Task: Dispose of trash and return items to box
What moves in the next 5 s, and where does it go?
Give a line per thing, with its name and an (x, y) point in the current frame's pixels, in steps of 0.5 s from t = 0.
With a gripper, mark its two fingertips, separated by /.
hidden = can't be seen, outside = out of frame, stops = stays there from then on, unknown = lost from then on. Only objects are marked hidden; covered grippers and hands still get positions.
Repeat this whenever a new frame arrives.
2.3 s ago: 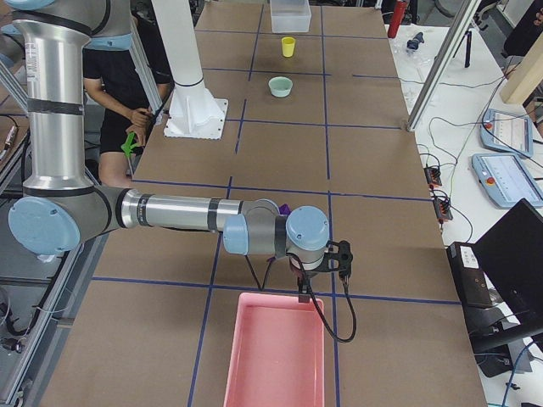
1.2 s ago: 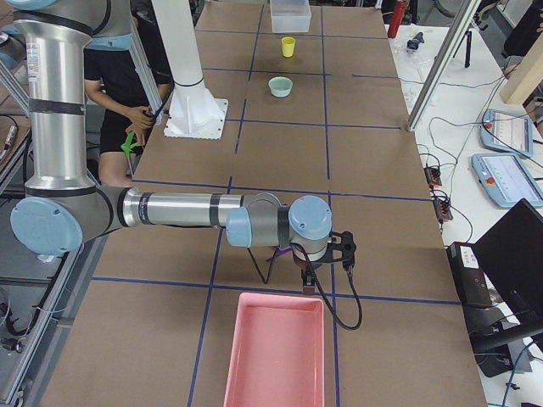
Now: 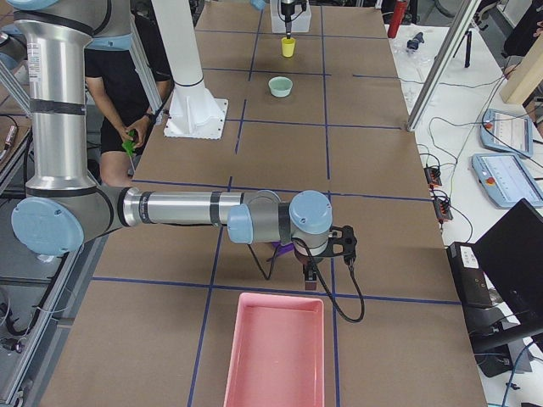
yellow cup: (288, 47) (288, 47) (289, 44) (290, 40) (292, 32) (297, 21) hidden hidden hidden hidden hidden
robot's left gripper: (286, 37)/(287, 42) (285, 41)/(286, 46) (286, 45)/(286, 49) (287, 45)/(287, 45) (289, 34)/(289, 34) (297, 18)/(297, 19) (304, 5)/(304, 6) outside outside outside outside
robot's right gripper: (309, 252)/(310, 283) (309, 249)/(310, 280) (308, 248)/(308, 278) (307, 246)/(308, 276) (302, 236)/(302, 263) (294, 223)/(292, 247) (286, 216)/(284, 238) (286, 221)/(284, 243) (285, 229)/(284, 243) (287, 227)/(287, 229) (294, 210)/(294, 211)

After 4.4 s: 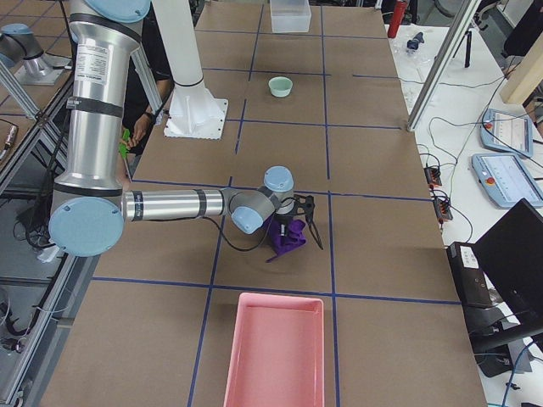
yellow cup: hidden hidden hidden (292, 4) (290, 11) (290, 15) (290, 15) (290, 15) (290, 15) hidden hidden
purple cloth: (286, 233) (293, 231) (300, 229) (306, 230) (310, 238) (311, 247) (305, 274) (299, 306) (291, 349) (286, 374) (284, 378)
robot's left gripper: outside outside outside (291, 5)/(291, 5) (289, 13)/(288, 13) (291, 13)/(290, 16) (304, 3)/(299, 11) outside/(312, 2) (310, 13)/(308, 20) (301, 31)/(300, 37) (292, 51)/(292, 57)
robot's right gripper: (286, 231)/(285, 232) (292, 216)/(292, 217) (299, 205)/(299, 206) (306, 214)/(306, 216) (309, 223)/(309, 224) (309, 234)/(309, 235) (306, 259)/(307, 261) (298, 299)/(299, 300) (289, 356)/(290, 359) (287, 325)/(290, 349) (289, 254)/(292, 287)

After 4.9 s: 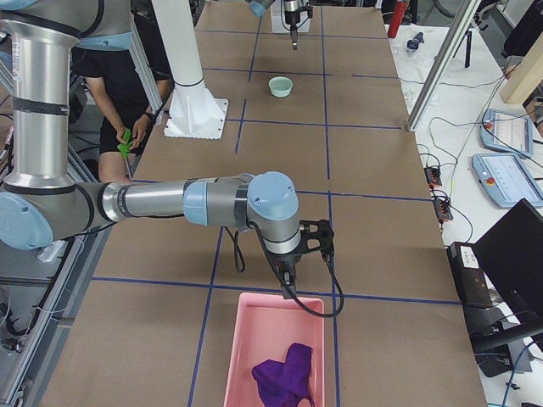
pale green bowl: (281, 86) (281, 86) (281, 86) (283, 81) (286, 75) (294, 63) (311, 41) hidden hidden hidden hidden
robot's left gripper: (294, 46)/(294, 52) (285, 66)/(287, 73) (283, 79)/(284, 86) (282, 85)/(282, 87) (282, 75)/(282, 75) (296, 57)/(296, 57) (311, 38)/(311, 38) (324, 9)/(324, 10) outside outside outside
robot's right gripper: (289, 262)/(292, 296) (288, 241)/(293, 271) (287, 243)/(289, 273) (287, 245)/(289, 274) (288, 247)/(290, 277) (303, 254)/(306, 284) (307, 247)/(309, 277) stops

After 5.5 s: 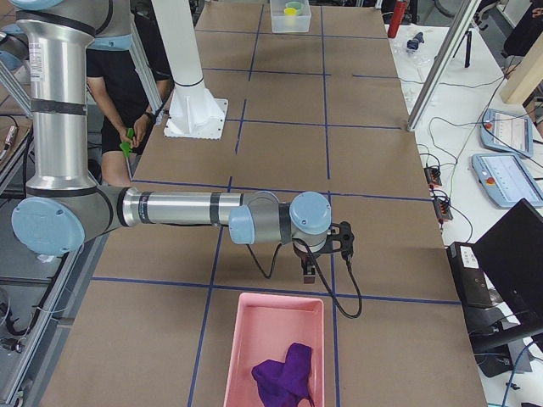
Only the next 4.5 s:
robot's left gripper: outside outside outside stops

